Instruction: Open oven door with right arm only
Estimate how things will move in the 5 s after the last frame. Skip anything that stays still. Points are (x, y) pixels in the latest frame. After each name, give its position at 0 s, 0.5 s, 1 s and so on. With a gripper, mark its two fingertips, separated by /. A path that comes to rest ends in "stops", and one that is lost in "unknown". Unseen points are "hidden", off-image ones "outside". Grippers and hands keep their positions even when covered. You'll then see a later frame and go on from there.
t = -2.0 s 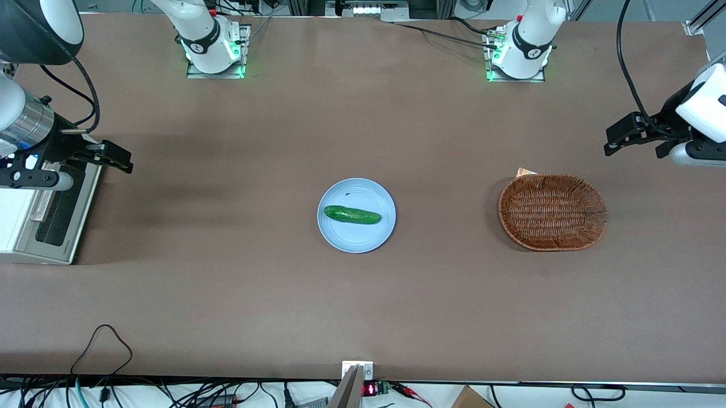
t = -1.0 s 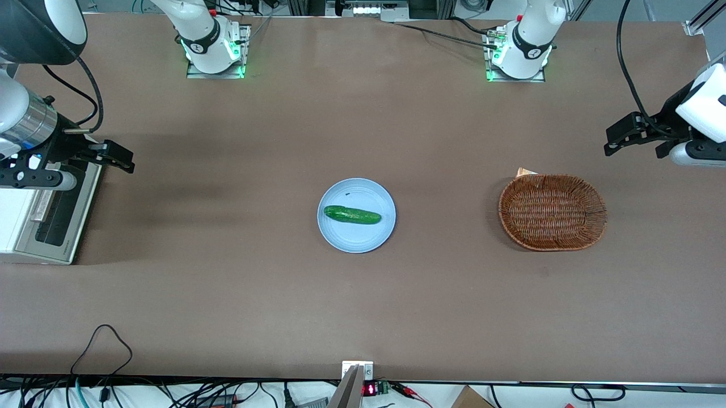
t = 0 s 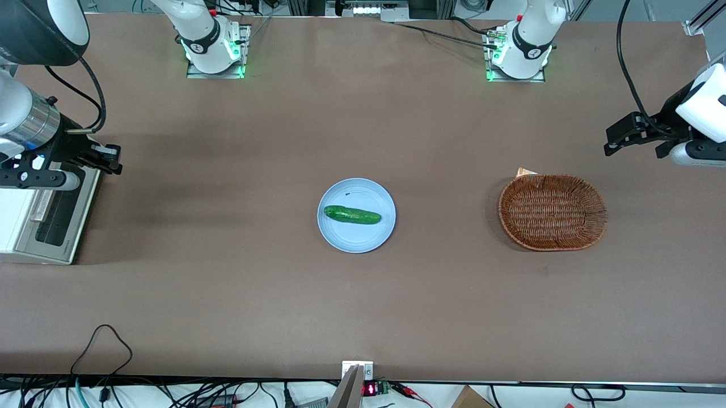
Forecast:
left gripper: (120, 172)/(119, 151) (117, 173)/(120, 153) (98, 182)/(103, 168) (65, 200)/(68, 188) (49, 204)/(52, 192) (44, 206)/(47, 197) (43, 207)/(45, 199) (43, 207)/(45, 200) (43, 207)/(46, 201) (49, 207)/(51, 201) (64, 206)/(66, 199)

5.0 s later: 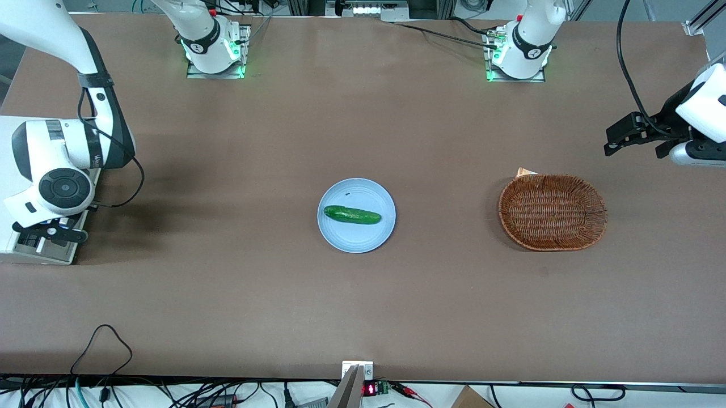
oven door with glass window: (70, 209) (81, 209) (91, 210) (101, 212) (106, 214) stops
left gripper: (64, 206)/(66, 199) (82, 208)/(84, 201) (102, 211)/(104, 204) (118, 215)/(121, 209) (128, 219)/(130, 213) (133, 222)/(136, 215) (142, 223)/(145, 215) (155, 220)/(158, 210) (164, 210)/(168, 198) (157, 197)/(162, 182) (142, 181)/(143, 165)

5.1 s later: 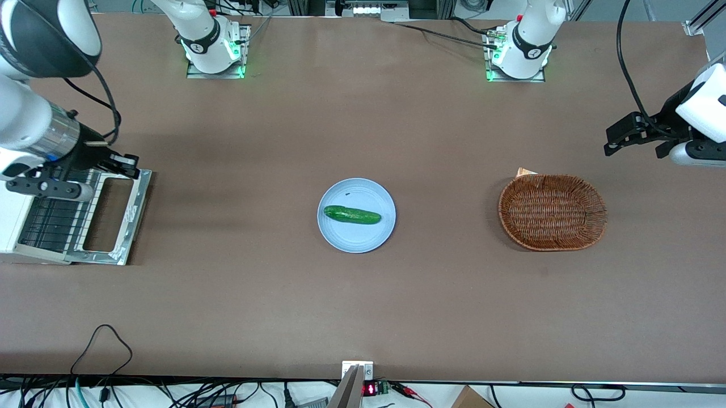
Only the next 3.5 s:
left gripper: (137, 177)/(137, 160) (131, 167)/(129, 150) (129, 158)/(126, 143) stops

